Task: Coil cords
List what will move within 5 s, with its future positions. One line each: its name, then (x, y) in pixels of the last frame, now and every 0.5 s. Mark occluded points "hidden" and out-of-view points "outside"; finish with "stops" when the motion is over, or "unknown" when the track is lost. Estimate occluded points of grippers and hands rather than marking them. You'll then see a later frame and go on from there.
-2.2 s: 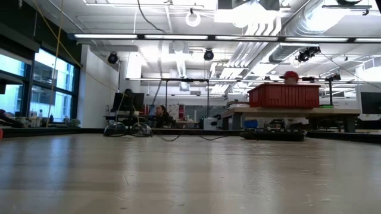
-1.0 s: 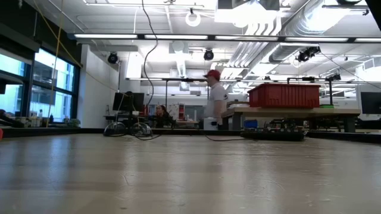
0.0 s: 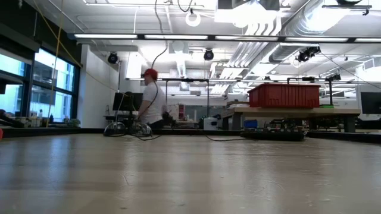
black cord: (155, 96) (155, 95) (153, 95) (151, 97) (151, 98) (149, 98) (144, 99) (144, 96) stops

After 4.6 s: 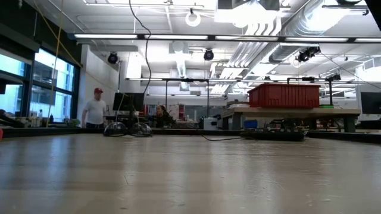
black cord: (144, 94) (145, 95) (150, 96) (153, 96) (152, 95) (152, 97) (153, 99) (156, 101) (160, 104) (157, 106) (147, 104)

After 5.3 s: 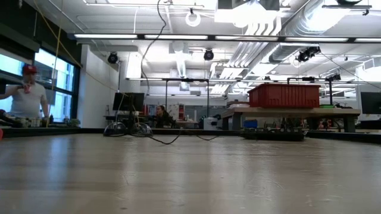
black cord: (145, 100) (148, 103) (150, 103) (153, 102) (148, 99) (138, 95) (134, 97) (131, 99) (138, 93) (137, 93) (134, 92)

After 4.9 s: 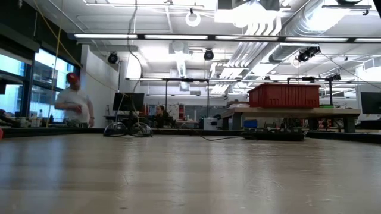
black cord: (133, 93) (137, 88) (137, 92) (143, 94) (153, 92) (162, 92) (138, 93) (140, 93) (144, 94) (149, 94) (151, 92)

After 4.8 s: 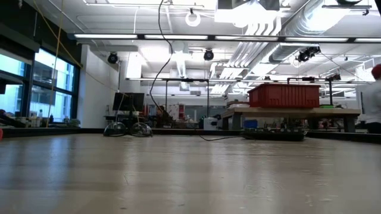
black cord: (150, 92) (152, 91) (152, 90) (151, 89) (161, 83) (186, 84) (152, 89) (146, 96) (151, 101) (148, 102) (146, 102)

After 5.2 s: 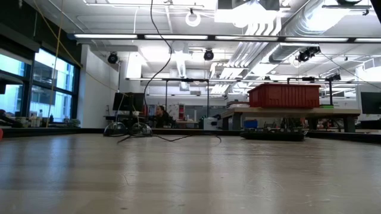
black cord: (145, 102) (147, 104) (141, 104) (124, 101) (114, 99) (108, 103) (109, 103) (114, 99) (118, 96) (111, 101) (115, 102)

